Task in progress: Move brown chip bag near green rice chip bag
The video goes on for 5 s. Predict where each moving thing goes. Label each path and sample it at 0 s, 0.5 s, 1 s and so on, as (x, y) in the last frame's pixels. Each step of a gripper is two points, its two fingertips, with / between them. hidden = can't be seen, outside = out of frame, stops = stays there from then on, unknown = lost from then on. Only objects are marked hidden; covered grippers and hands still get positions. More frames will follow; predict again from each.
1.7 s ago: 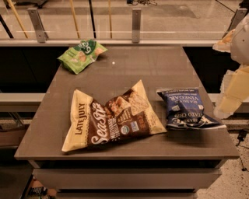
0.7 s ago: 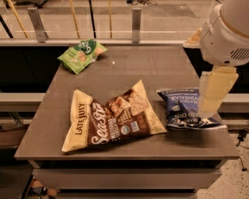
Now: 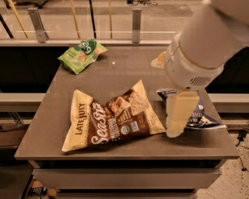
brown chip bag: (113, 119) (113, 119) (113, 119) (113, 119) (113, 119) (113, 119) (113, 119) (113, 119) (113, 119) (113, 117) (112, 111)
robot gripper: (172, 135)/(152, 64) (155, 136)/(143, 66) (143, 135)/(137, 68) (137, 136)/(131, 72) (138, 141)/(129, 79) (138, 144)/(124, 84) (137, 147)/(115, 87) (135, 148)/(107, 90) (128, 147)/(104, 89) (121, 144)/(104, 91) (116, 134)/(108, 99)

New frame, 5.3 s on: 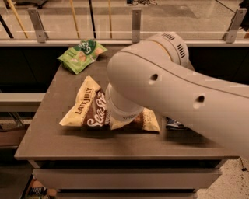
brown chip bag: (112, 108) (111, 106) (111, 105) (112, 98) (113, 91) (113, 81) (113, 70) (116, 58) (119, 46) (122, 40) (122, 40)
robot gripper: (113, 128)/(110, 105) (114, 121)/(113, 112) (114, 120)/(113, 112) (115, 108)/(114, 101) (117, 97)/(116, 90) (117, 85)/(116, 79) (118, 73)/(116, 67) (120, 60)/(119, 55) (123, 48)/(122, 42) (126, 42)/(125, 37) (126, 42)/(125, 37)

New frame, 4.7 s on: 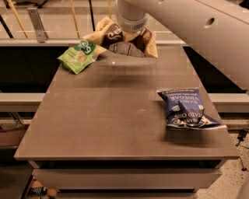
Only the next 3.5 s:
brown chip bag: (123, 40) (121, 41) (119, 44) (117, 49) (116, 53) stops
robot gripper: (127, 41)/(126, 36) (126, 42)/(124, 37) (123, 45)/(122, 41) (120, 51)/(119, 47) (120, 56)/(119, 51) (120, 58)/(119, 53) (120, 59)/(118, 51) (120, 59)/(118, 51)

